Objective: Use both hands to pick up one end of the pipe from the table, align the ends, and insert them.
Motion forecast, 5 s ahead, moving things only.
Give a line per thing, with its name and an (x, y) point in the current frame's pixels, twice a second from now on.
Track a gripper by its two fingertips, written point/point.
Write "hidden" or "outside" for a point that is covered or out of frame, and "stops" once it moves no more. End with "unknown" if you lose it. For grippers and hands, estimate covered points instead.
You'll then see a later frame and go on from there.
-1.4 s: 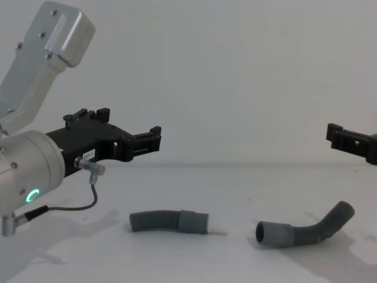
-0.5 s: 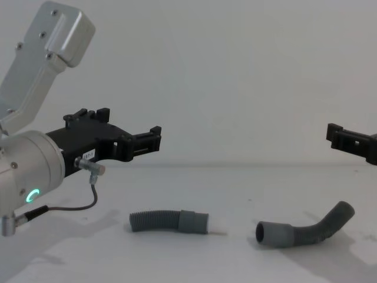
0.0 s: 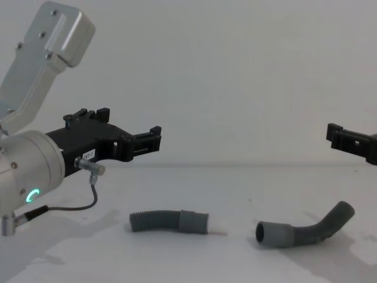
robot's left gripper: (107, 112)/(156, 131) (107, 112)/(156, 131) (120, 109)/(167, 129) (155, 107)/(196, 130) (183, 112)/(215, 140) (187, 123)/(207, 156) (176, 132)/(187, 167) (171, 134)/(179, 169) (170, 134)/(177, 170) stops
robot's right gripper: (330, 131)/outside (330, 131)/outside (325, 134)/(376, 122) (308, 160)/(350, 135) (300, 200)/(325, 163) (314, 225)/(323, 184) (314, 219)/(319, 179) (312, 220)/(315, 180) (313, 232)/(308, 191) (308, 214)/(298, 177) (298, 217)/(288, 183)

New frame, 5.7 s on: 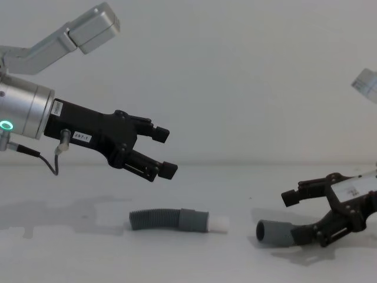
robot's left gripper: (169, 134)/(176, 170) (169, 134)/(176, 170) (169, 134)/(176, 170) (169, 134)/(176, 170) (169, 134)/(176, 170) (169, 134)/(176, 170) (170, 135)/(176, 170) (168, 145)/(170, 180) (173, 146)/(175, 182) (187, 146)/(194, 184) (189, 162)/(195, 197)
robot's right gripper: (292, 237)/(283, 201) (295, 242)/(286, 206) (297, 249)/(287, 212) (296, 252)/(284, 214) (292, 248)/(284, 218) (290, 238)/(286, 225) stops

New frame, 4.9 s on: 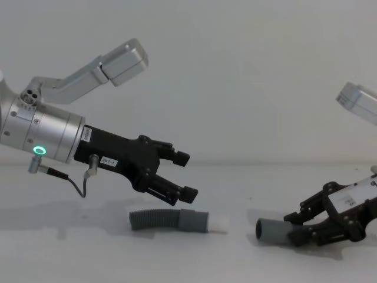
gray hose with white connector: (178, 221) (178, 221) (178, 221) (178, 221) (178, 221) (178, 221) (178, 221) (178, 222) (178, 223) (178, 227) (179, 231)
robot's left gripper: (190, 159)/(196, 194) (188, 173)/(195, 205) (190, 186)/(196, 219) (191, 194)/(194, 228) (191, 200)/(194, 234) (190, 200)/(192, 235) (188, 205)/(192, 238) (186, 211)/(191, 242) (184, 219)/(186, 251) (185, 219)/(186, 250) (186, 225)/(187, 242)

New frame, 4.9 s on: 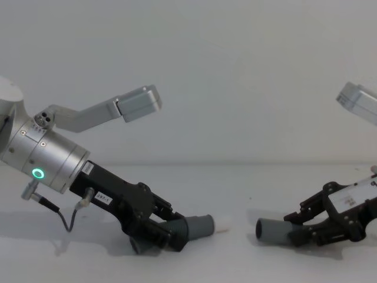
gray hose with white connector: (179, 231) (178, 231) (179, 226) (192, 179) (191, 156) (182, 166) (176, 176) (174, 178) stops
curved gray hose with socket: (307, 231) (307, 231) (308, 230) (312, 209) (317, 173) (324, 160) (330, 157) (322, 160) (306, 170) (297, 175) (291, 176)
robot's left gripper: (186, 224)/(187, 244) (185, 227)/(186, 239) (186, 225)/(186, 237) (199, 177)/(199, 189) (202, 146)/(200, 159) (191, 164)/(186, 178) (186, 171)/(181, 186) (184, 174)/(179, 188) stops
robot's right gripper: (290, 239)/(286, 226) (290, 239)/(286, 226) (290, 239)/(286, 225) (293, 222)/(289, 208) (297, 183)/(294, 168) (302, 169)/(300, 154) (311, 171)/(308, 154) (303, 170)/(300, 153) (283, 187)/(281, 170) (274, 190)/(272, 173) (268, 191)/(266, 175)

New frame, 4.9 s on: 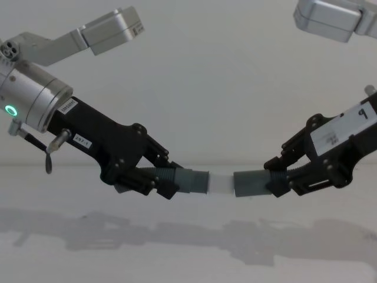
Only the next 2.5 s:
curved gray hose with socket: (292, 175) (286, 180) (278, 208) stops

